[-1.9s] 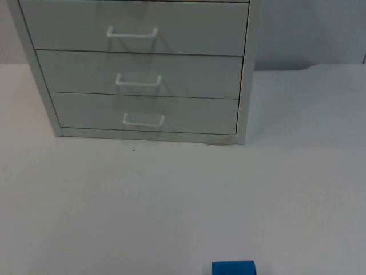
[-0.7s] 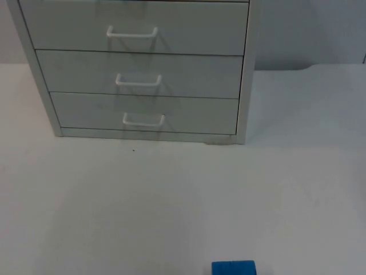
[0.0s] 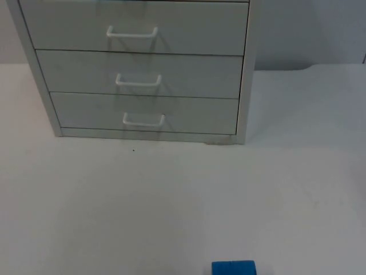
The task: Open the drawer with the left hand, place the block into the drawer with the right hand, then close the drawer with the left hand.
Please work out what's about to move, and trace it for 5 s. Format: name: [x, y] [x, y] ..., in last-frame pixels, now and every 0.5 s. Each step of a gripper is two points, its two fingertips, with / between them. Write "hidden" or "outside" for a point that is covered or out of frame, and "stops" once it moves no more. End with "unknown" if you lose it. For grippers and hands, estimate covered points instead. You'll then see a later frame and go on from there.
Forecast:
gray drawer with white handle: [144, 113] [144, 113] [144, 113] [144, 113] [144, 113] [144, 113] [144, 113] [144, 113] [144, 113] [141, 122] [132, 146]
robot's left gripper: outside outside [24, 71]/[50, 86] [121, 103]/[126, 132] [138, 123]/[133, 150] [135, 119]/[131, 144] [143, 111]/[140, 135] [146, 124]/[143, 146] [146, 130]/[146, 132] [139, 145]/[139, 147] [123, 198]/[123, 201]

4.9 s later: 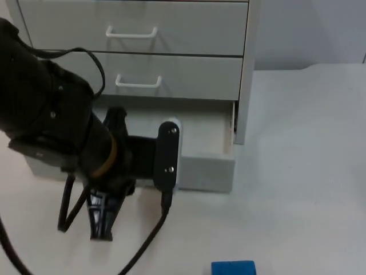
gray drawer with white handle: [133, 143] [129, 158] stops
robot's left gripper: [126, 188]/[126, 191] [115, 228]/[115, 231] [118, 233]/[117, 237] [111, 213]/[109, 253] [113, 178]/[126, 218] [104, 113]/[133, 149] [35, 58]/[95, 107] outside outside outside outside

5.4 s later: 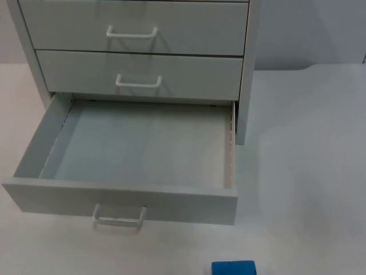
blue block: [234, 270] [234, 270] [234, 270] [234, 270] [235, 271] [242, 251] [255, 197] [214, 131] [195, 127] [175, 123] [169, 135]
robot's right gripper: outside outside/[333, 242] outside/[268, 250] outside/[247, 258] outside/[238, 269] outside [262, 215]/[277, 175] [219, 141]/[249, 115] [183, 111]/[216, 96] [164, 108]/[193, 101] [159, 154]/[185, 145]

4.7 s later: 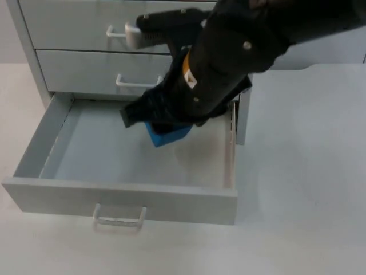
blue block: [168, 121] [170, 145] [172, 156] [172, 158] stops
robot's right gripper: [157, 123]/[185, 115] [159, 157]/[185, 148] [159, 157]/[187, 146] [170, 90]/[205, 79] [199, 60]/[241, 45] [284, 45]/[328, 32] outside outside outside outside outside

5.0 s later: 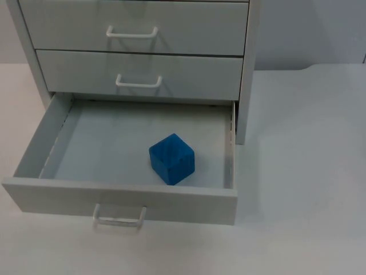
gray drawer with white handle: [130, 159] [130, 159] [130, 159] [130, 159] [132, 157] [135, 145] [140, 123] [144, 114] stops
blue block: [172, 159] [172, 159] [172, 159] [172, 159] [173, 157] [176, 137] [181, 107] hidden hidden hidden hidden
robot's left gripper: outside [28, 164]/[28, 164] [101, 205]/[101, 205] [130, 219]/[130, 219] [131, 214]/[131, 214] [129, 184]/[129, 184] [131, 127]/[131, 127] [137, 117]/[137, 117] [134, 118]/[134, 118] [140, 138]/[140, 138] [132, 105]/[132, 105]

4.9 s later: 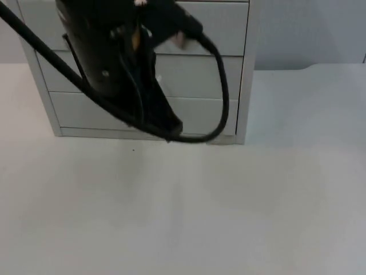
robot's left gripper: [133, 123]/[133, 123] [104, 53]/[104, 53] outside outside outside outside outside outside outside outside outside

